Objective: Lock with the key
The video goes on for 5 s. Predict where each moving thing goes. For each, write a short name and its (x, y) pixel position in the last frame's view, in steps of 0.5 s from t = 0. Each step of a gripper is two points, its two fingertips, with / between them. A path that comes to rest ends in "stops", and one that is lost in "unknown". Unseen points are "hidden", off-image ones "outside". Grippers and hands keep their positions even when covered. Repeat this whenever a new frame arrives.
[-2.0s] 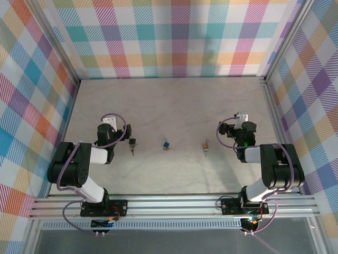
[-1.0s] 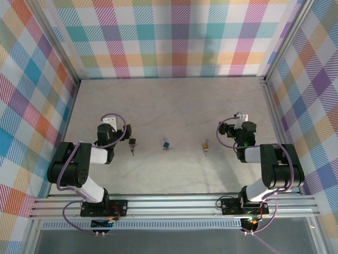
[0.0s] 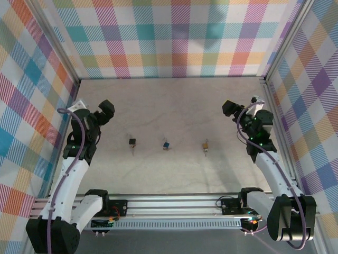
robot's left gripper: (92, 114)/(107, 103) (100, 132)/(116, 121) (111, 142)/(127, 133) (119, 141)/(134, 133) (124, 138)/(137, 131) (125, 138)/(137, 133) (127, 137)/(137, 133) (129, 137)/(135, 134) (130, 136)/(134, 134) stops
robot's right gripper: (227, 101)/(240, 106) (216, 113)/(228, 119) (210, 118)/(223, 124) (210, 117)/(223, 122) (209, 117)/(222, 122) (209, 117)/(222, 122) (208, 117)/(221, 122) (208, 118)/(221, 122) (207, 118)/(220, 123) (206, 118)/(219, 123) (200, 122)/(212, 126)

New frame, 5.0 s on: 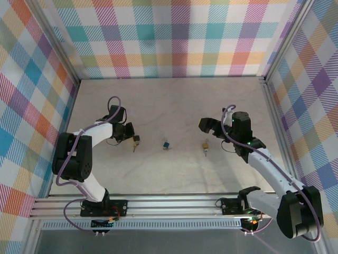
black padlock: (136, 137) (134, 133) (144, 134) (154, 134) (162, 134) (163, 133) (163, 133) (163, 133) stops
silver keys on ring: (135, 146) (136, 141) (146, 141) (155, 142) (163, 142) (165, 142) (165, 142) (165, 142) (165, 142) (165, 144) (166, 146)
robot's left gripper: (131, 135)/(132, 135) (132, 130)/(132, 130) (142, 125)/(142, 125) (153, 126)/(154, 126) (159, 131)/(159, 131) (161, 133)/(161, 133) (163, 132)/(163, 132) (162, 133)/(162, 133) (161, 133)/(161, 133) (150, 130)/(158, 128) (148, 127)/(160, 128)
robot's right gripper: (200, 122)/(212, 126) (186, 127)/(198, 128) (167, 139)/(177, 135) (161, 140)/(171, 135) (159, 142)/(167, 137) (161, 140)/(166, 137) (162, 140)/(165, 138) (162, 139)/(163, 139) (162, 139)/(163, 138) (164, 140)/(165, 139) (163, 142)/(164, 142)

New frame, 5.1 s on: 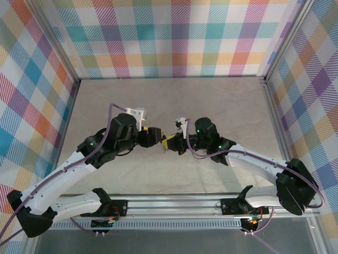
black padlock: (163, 136) (162, 138) (161, 140) (160, 141) (158, 147) (158, 152) (157, 154) (157, 156) (157, 156) stops
silver keys on ring: (166, 146) (165, 147) (165, 149) (164, 150) (164, 155) (164, 160) (163, 162) (164, 164) stops
robot's left gripper: (148, 129)/(160, 131) (146, 131)/(156, 134) (148, 134)/(157, 136) (143, 132)/(154, 135) (142, 132)/(153, 136) (151, 146)/(157, 152) (153, 149)/(157, 154) (152, 149)/(156, 155) (152, 149)/(155, 153) (151, 150)/(154, 153) (148, 146)/(154, 153)
robot's right gripper: (163, 142)/(164, 142) (163, 144)/(163, 143) (163, 145)/(163, 145) (162, 147)/(162, 146) (162, 152)/(162, 152) (162, 157)/(162, 157) (161, 159)/(161, 159) (161, 160)/(161, 160) stops

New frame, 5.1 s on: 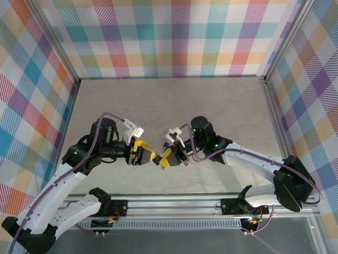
robot's left gripper: (148, 146)/(154, 153) (151, 148)/(156, 155) (151, 152)/(155, 159) (152, 153)/(155, 159) (151, 154)/(154, 159) (150, 156)/(153, 161) (147, 153)/(150, 158) (147, 154)/(150, 157) (147, 154)/(150, 157) (147, 154)/(149, 157) (148, 157)/(148, 157)

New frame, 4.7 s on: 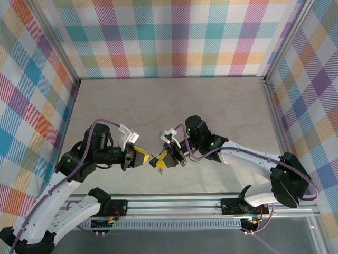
black padlock: (153, 160) (153, 160) (153, 160) (153, 161) (153, 158) (153, 153) (154, 147) (154, 143) (155, 146) (156, 158) (154, 155)
silver keys on ring: (160, 169) (160, 168) (160, 169) (160, 168) (160, 167) (160, 160) (161, 154) (161, 150) (162, 153) (161, 162) (160, 160)
robot's left gripper: (147, 155)/(149, 157) (148, 157)/(148, 157) (148, 158)/(148, 158) (148, 158)/(149, 158) (149, 156)/(149, 156) (150, 151)/(150, 151) (151, 146)/(151, 146) (154, 144)/(154, 144) (153, 144)/(153, 144) (153, 161)/(153, 161) (150, 158)/(150, 158)
robot's right gripper: (157, 165)/(157, 165) (157, 165)/(157, 165) (157, 165)/(157, 164) (156, 165)/(156, 164) (156, 163)/(156, 162) (157, 156)/(157, 156) (157, 150)/(157, 149) (157, 145)/(157, 145) (157, 145)/(157, 145) (155, 139)/(154, 134) (164, 146)/(165, 136)

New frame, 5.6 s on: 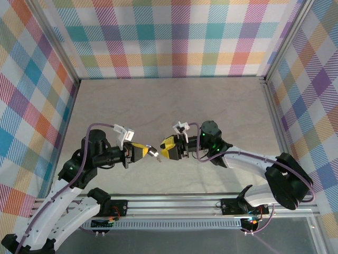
black padlock: (151, 150) (151, 149) (151, 149) (151, 149) (148, 146) (140, 142) (127, 145) (128, 148) (133, 144) (135, 144) (137, 144)
silver keys on ring: (158, 157) (159, 155) (158, 156) (158, 156) (160, 158) (163, 158) (165, 150) (164, 150) (162, 152) stops
robot's left gripper: (147, 149)/(147, 149) (147, 147)/(147, 147) (147, 147)/(147, 147) (146, 147)/(147, 147) (145, 146)/(146, 146) (136, 139)/(136, 139) (124, 144)/(124, 144) (126, 147)/(126, 147) (130, 143)/(130, 143) (134, 144)/(134, 144) (133, 144)/(135, 144)
robot's right gripper: (162, 152)/(161, 147) (158, 155)/(157, 150) (156, 155)/(155, 152) (155, 153)/(155, 153) (158, 157)/(158, 157) (164, 156)/(164, 156) (166, 150)/(166, 150) (165, 151)/(165, 151) (162, 153)/(162, 153) stops

